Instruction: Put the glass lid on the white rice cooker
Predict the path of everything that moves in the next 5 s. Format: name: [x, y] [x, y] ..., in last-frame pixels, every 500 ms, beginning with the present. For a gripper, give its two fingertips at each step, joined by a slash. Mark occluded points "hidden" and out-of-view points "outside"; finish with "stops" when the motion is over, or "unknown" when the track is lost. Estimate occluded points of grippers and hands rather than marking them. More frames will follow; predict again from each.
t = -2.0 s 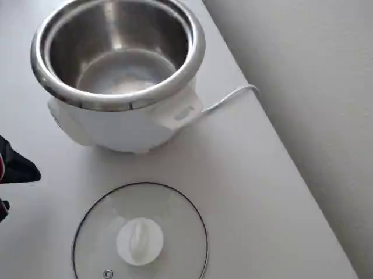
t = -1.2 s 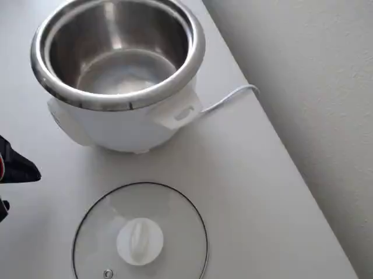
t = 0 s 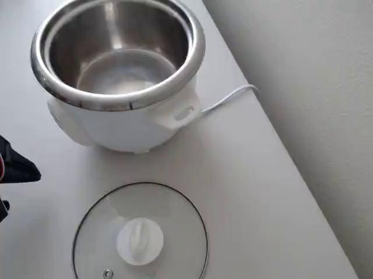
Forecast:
glass lid with white handle: [140, 246] [140, 246] [140, 246] [140, 246] [140, 246] [141, 247] [143, 248] [145, 251] [148, 254] [150, 258] [118, 196]
black robot gripper: [40, 176]/[38, 179] [40, 176]/[38, 179] [47, 176]/[45, 179] [55, 176]/[53, 179] [75, 183]/[71, 192] [105, 196]/[99, 205] [136, 208]/[128, 219] [151, 221]/[143, 230] [154, 234]/[149, 240] [157, 246]/[154, 250] [124, 172]/[120, 176]

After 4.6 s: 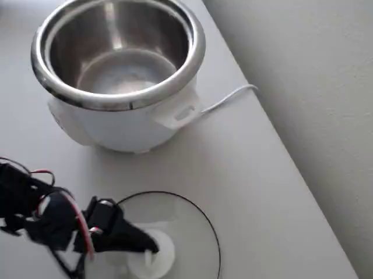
glass lid with white handle: [151, 259] [109, 180] [68, 102] [70, 61] [101, 45] [120, 36] [123, 37] [125, 39] [122, 38] [117, 36] [117, 36]
black robot gripper: [158, 249]/[155, 252] [116, 153]/[112, 157] [73, 58]/[69, 63] [76, 14]/[72, 19] [109, 5]/[106, 8] [130, 0]/[128, 2] [135, 0]/[133, 2] [141, 0]/[138, 2] [138, 0]/[136, 2] [133, 0]/[131, 2] [128, 0]/[127, 3]

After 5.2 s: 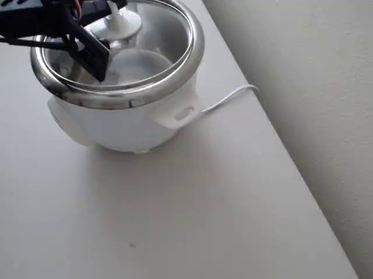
black robot gripper: [126, 0]/[125, 4] [129, 1]/[128, 5] [132, 1]/[132, 6] [120, 14]/[118, 30] [99, 48]/[96, 68] [64, 115]/[62, 126] [36, 169]/[35, 173] [36, 171]/[35, 175] stops

